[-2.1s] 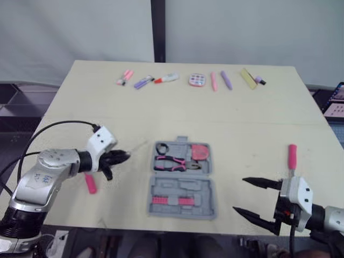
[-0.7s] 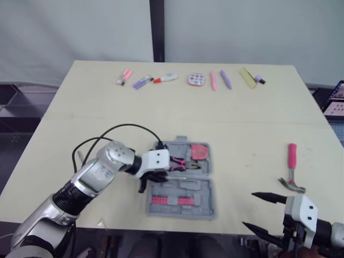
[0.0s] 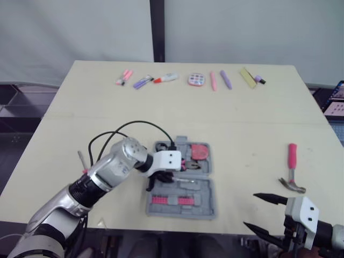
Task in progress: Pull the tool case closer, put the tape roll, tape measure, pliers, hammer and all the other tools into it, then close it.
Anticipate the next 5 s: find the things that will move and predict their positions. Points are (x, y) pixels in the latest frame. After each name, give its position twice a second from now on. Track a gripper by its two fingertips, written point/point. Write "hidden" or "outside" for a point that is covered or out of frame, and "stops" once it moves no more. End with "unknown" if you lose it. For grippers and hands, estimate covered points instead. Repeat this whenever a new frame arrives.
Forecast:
left gripper: (174, 176)/(174, 182) (175, 178)/(175, 183) (176, 177)/(176, 183) (174, 176)/(175, 180) (175, 172)/(176, 175) (175, 172)/(176, 175) (176, 175)/(176, 177) (180, 172)/(181, 174) stops

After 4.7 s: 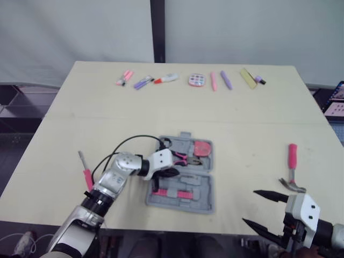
left gripper: (180, 172)/(180, 174) (180, 173)/(180, 175) (181, 174)/(181, 176) (182, 175)/(182, 176) (182, 175)/(182, 177) (183, 176)/(183, 178) (184, 176)/(184, 179) (182, 177)/(182, 179) (180, 176)/(180, 178) (166, 155)/(166, 158) (130, 176)/(134, 192)
right gripper: (253, 191)/(242, 218) (253, 189)/(241, 215) (253, 186)/(241, 213) (253, 185)/(241, 211) (255, 184)/(242, 210) (255, 184)/(242, 210) (255, 184)/(242, 210) (255, 183)/(242, 209) (254, 181)/(242, 207) (250, 180)/(239, 206) (242, 189)/(232, 217)

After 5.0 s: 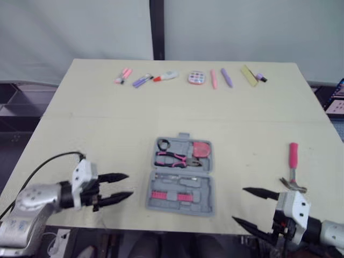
left gripper: (130, 176)/(134, 192) (114, 186)/(123, 210) (118, 178)/(126, 204) (142, 174)/(143, 206) (146, 167)/(147, 198) (150, 166)/(152, 196) (152, 166)/(155, 196) (153, 168)/(156, 197) (152, 169)/(156, 199) (151, 169)/(155, 199) (145, 169)/(149, 197)
right gripper: (242, 189)/(232, 217) (237, 192)/(228, 220) (239, 186)/(227, 211) (253, 185)/(233, 203) (293, 164)/(263, 171) (301, 166)/(277, 163) (301, 169)/(283, 168) (297, 172)/(283, 171) (295, 172)/(287, 172) (297, 172)/(290, 172) (293, 171)/(287, 173)

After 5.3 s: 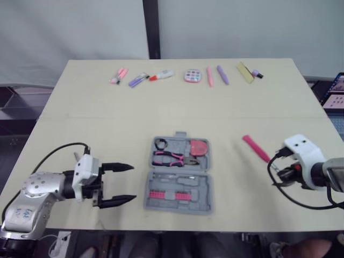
pink-handled hammer: (267, 159) (221, 176) (198, 182) (186, 185) (180, 186) (176, 186) (174, 187) stops
left gripper: (134, 168)/(137, 196) (116, 180)/(117, 211) (111, 183)/(115, 212) (109, 186)/(114, 215) (108, 188)/(114, 217) (108, 189)/(114, 218) (109, 188)/(115, 217) (112, 184)/(119, 212) (116, 181)/(123, 208) (118, 179)/(125, 207) (120, 178)/(127, 205)
right gripper: (281, 170)/(277, 174) (240, 178)/(239, 182) (216, 181)/(216, 185) (204, 184)/(204, 188) (197, 185)/(196, 188) (193, 184)/(193, 188) (192, 183)/(191, 194) (183, 184)/(182, 193) (176, 184)/(175, 188) (173, 183)/(173, 186) (170, 182)/(170, 184)

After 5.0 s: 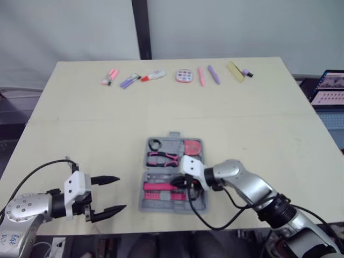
left gripper: (120, 178)/(127, 205) (121, 182)/(126, 210) (124, 182)/(129, 209) (125, 181)/(131, 208) (125, 182)/(130, 209) (125, 183)/(130, 211) (126, 188)/(130, 217) (128, 187)/(131, 218) (119, 189)/(124, 219) (106, 183)/(121, 200) (71, 191)/(96, 192)
right gripper: (170, 182)/(170, 184) (170, 183)/(170, 185) (169, 183)/(170, 185) (169, 184)/(170, 186) (170, 184)/(170, 186) (170, 185)/(171, 187) (172, 187)/(172, 189) (173, 190)/(174, 192) (207, 197)/(207, 199) (231, 192)/(228, 204) (230, 179)/(227, 208)

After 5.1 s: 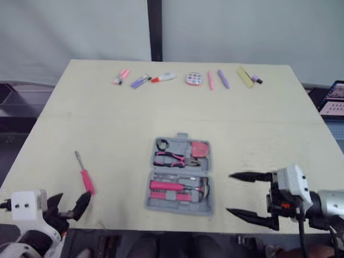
pink-handled screwdriver: (87, 173) (87, 173) (87, 173) (87, 173) (87, 173) (86, 172) (85, 172) (104, 152) (133, 174) (153, 189) (171, 194)
left gripper: (63, 193)/(90, 191) (60, 184)/(88, 180) (57, 176)/(86, 169) (71, 170)/(96, 166) (76, 173)/(98, 170) (79, 172)/(96, 169) (82, 171)/(89, 170) (102, 149)/(109, 153) (131, 171)/(134, 179) (149, 183)/(150, 193) (167, 190)/(168, 198)
right gripper: (228, 176)/(225, 209) (228, 174)/(224, 207) (228, 173)/(224, 204) (230, 174)/(224, 206) (231, 175)/(224, 206) (231, 175)/(224, 205) (231, 174)/(224, 206) (235, 176)/(227, 206) (245, 184)/(237, 213) (250, 193)/(244, 223) (250, 192)/(244, 223)

